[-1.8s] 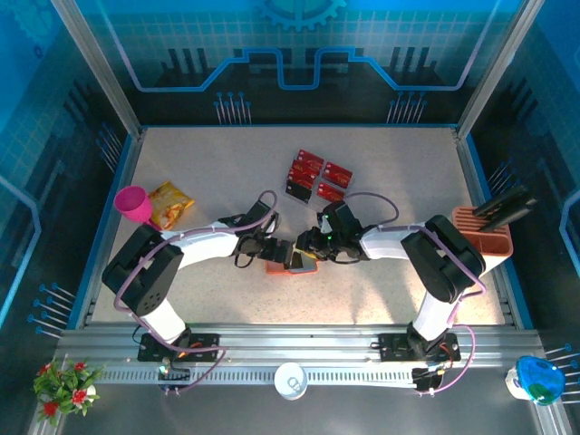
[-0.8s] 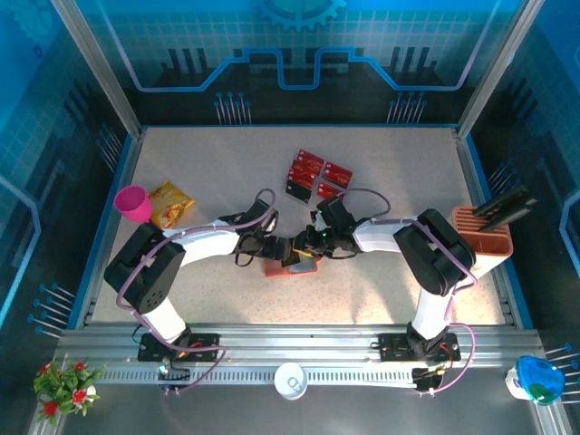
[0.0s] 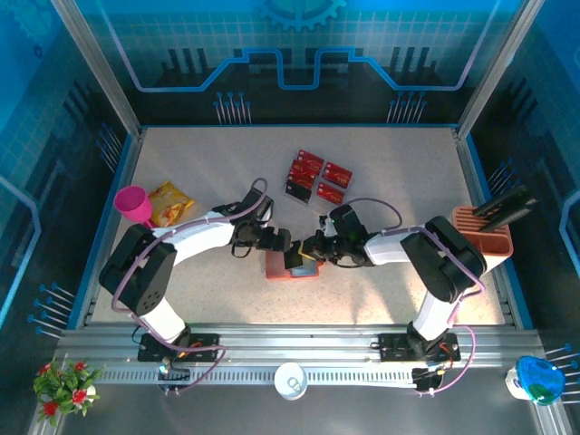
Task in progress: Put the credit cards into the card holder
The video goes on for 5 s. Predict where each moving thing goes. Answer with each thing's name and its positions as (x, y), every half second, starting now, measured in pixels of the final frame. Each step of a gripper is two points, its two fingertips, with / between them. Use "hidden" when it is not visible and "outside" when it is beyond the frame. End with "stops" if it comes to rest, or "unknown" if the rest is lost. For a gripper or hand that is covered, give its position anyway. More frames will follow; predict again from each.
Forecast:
black credit card: (293, 255) (301, 245) (304, 250) (301, 252) (298, 255) (299, 251) (300, 250) (299, 253) (297, 252) (294, 254) (292, 259)
robot's left gripper: (256, 241)/(284, 244) (250, 253)/(278, 256) (245, 260)/(274, 264) (245, 261)/(274, 263) (245, 261)/(273, 263) (250, 243)/(280, 246) (241, 249)/(271, 255) (236, 258)/(266, 264) stops
robot's right gripper: (301, 251)/(301, 252) (309, 241)/(309, 242) (311, 247)/(311, 247) (302, 250)/(302, 250) (306, 252)/(306, 252) (306, 251)/(307, 251) (307, 246)/(308, 246) (307, 251)/(308, 251) (304, 249)/(304, 249) (302, 251)/(302, 251) (300, 255)/(301, 255)

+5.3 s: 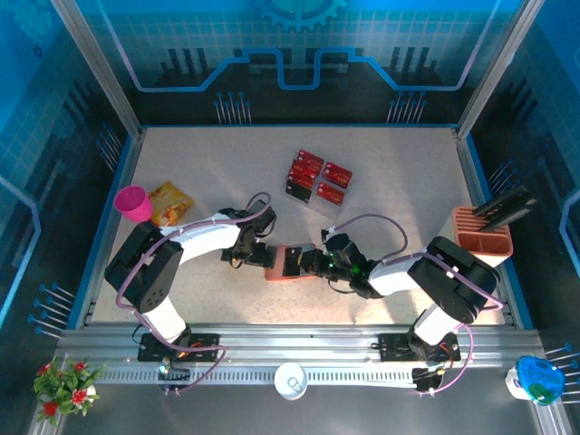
black credit card: (292, 262) (287, 263) (282, 262) (284, 261) (283, 261) (281, 261) (280, 262) stops
robot's left gripper: (236, 258)/(266, 264) (236, 259)/(266, 264) (238, 257)/(267, 262) (240, 243)/(271, 244) (234, 255)/(264, 257) (233, 258)/(263, 260) (233, 258)/(263, 260) (233, 258)/(263, 260) (233, 257)/(263, 259) (235, 244)/(265, 243) (234, 244)/(265, 243)
robot's right gripper: (301, 260)/(301, 260) (296, 261)/(296, 261) (288, 258)/(295, 260) (294, 252)/(296, 252) (290, 257)/(291, 257) (281, 260)/(281, 260) (281, 252)/(282, 252) (290, 263)/(291, 263) (285, 262)/(286, 262) (286, 252)/(286, 252) (293, 254)/(294, 254)

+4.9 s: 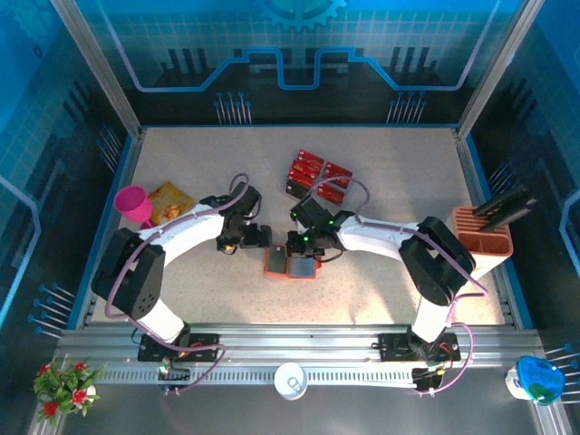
robot's left gripper: (233, 245)/(264, 244) (254, 236)/(284, 238) (261, 244)/(291, 246) (264, 249)/(293, 254) (261, 258)/(290, 263) (261, 259)/(288, 265) (260, 259)/(287, 265) (260, 259)/(286, 265) (254, 257)/(283, 263) (234, 235)/(265, 232) (230, 229)/(261, 223)
robot's right gripper: (290, 253)/(290, 253) (307, 253)/(308, 253) (308, 253)/(310, 253) (311, 254)/(312, 254) (305, 253)/(305, 253) (304, 250)/(309, 251) (302, 253)/(309, 254) (299, 256)/(309, 258) (295, 255)/(303, 258) (271, 243)/(282, 247) (263, 253)/(274, 256)

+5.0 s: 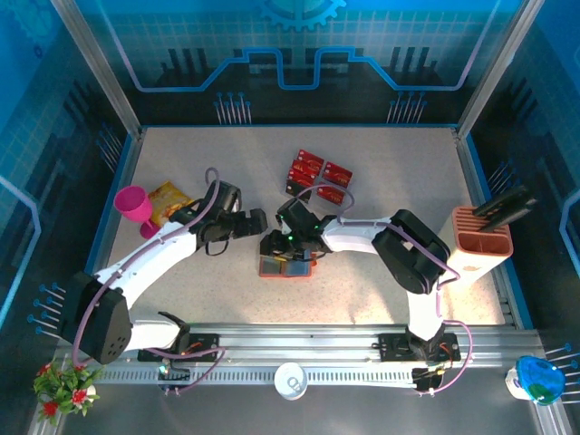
orange card holder: (286, 260) (286, 260) (286, 260) (287, 260) (299, 255) stops
black credit card: (271, 260) (271, 260) (271, 259) (273, 259) (284, 254) stops
black credit card: (333, 185) (333, 185) (333, 185) (333, 185) (333, 185) (333, 185) (333, 185) (333, 185) (332, 186) (330, 191) (324, 211)
robot's left gripper: (230, 229)/(261, 223) (235, 232)/(264, 226) (241, 232)/(270, 226) (247, 232)/(277, 228) (250, 233)/(279, 230) stops
robot's right gripper: (263, 253)/(274, 256) (288, 237)/(300, 240) (312, 258)/(325, 259) (317, 256)/(318, 256) (325, 248)/(336, 250) (328, 172)/(344, 173) (324, 185)/(337, 180) (325, 192)/(334, 186) (331, 187)/(333, 186) (328, 184)/(328, 183) (325, 176)/(326, 176)

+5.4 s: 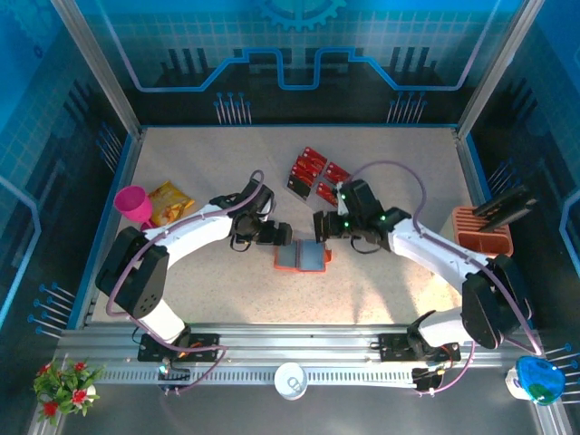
black credit card: (319, 227) (311, 239) (306, 240) (304, 243) (303, 248) (302, 253) (298, 256) (291, 256) (288, 255) stops
robot's left gripper: (256, 238)/(285, 240) (256, 243)/(285, 248) (251, 249)/(280, 255) (247, 253)/(276, 259) (247, 253)/(276, 260) (247, 253)/(276, 260) (247, 253)/(276, 260) (247, 253)/(276, 260) (246, 245)/(276, 247) (237, 251)/(268, 251) (236, 254)/(267, 254)
robot's right gripper: (325, 225)/(325, 225) (318, 239)/(318, 239) (313, 240)/(313, 240) (313, 243)/(313, 243) (310, 247)/(310, 247) (310, 254)/(310, 254) (308, 259)/(308, 259) (297, 256)/(297, 256) (298, 250)/(304, 252) (295, 246)/(296, 246) (288, 253)/(289, 253)

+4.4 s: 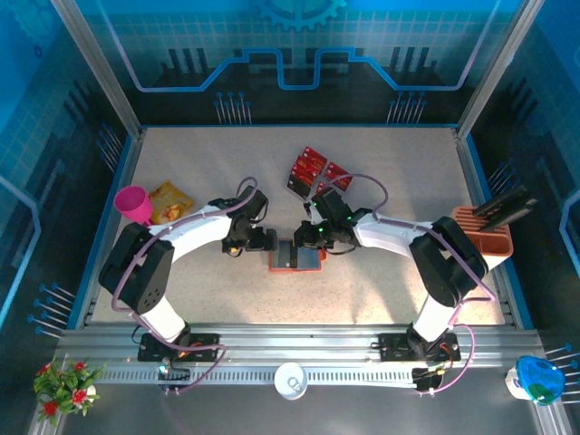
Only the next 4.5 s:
black credit card: (288, 255) (286, 256) (284, 256) (282, 257) stops
robot's left gripper: (238, 248)/(269, 247) (236, 254)/(266, 254) (236, 254)/(266, 254) (236, 254)/(266, 255) (236, 254)/(266, 255) (237, 244)/(268, 243) (241, 235)/(271, 233) (262, 241)/(293, 240) (268, 253)/(299, 253) (266, 255)/(297, 256)
robot's right gripper: (295, 243)/(297, 244) (291, 252)/(292, 252) (285, 253)/(286, 253) (292, 253)/(293, 253) (290, 256)/(291, 256) (289, 256)/(289, 256) (289, 247)/(292, 247) (309, 234)/(314, 234) (311, 243)/(314, 243) (309, 245)/(312, 245)

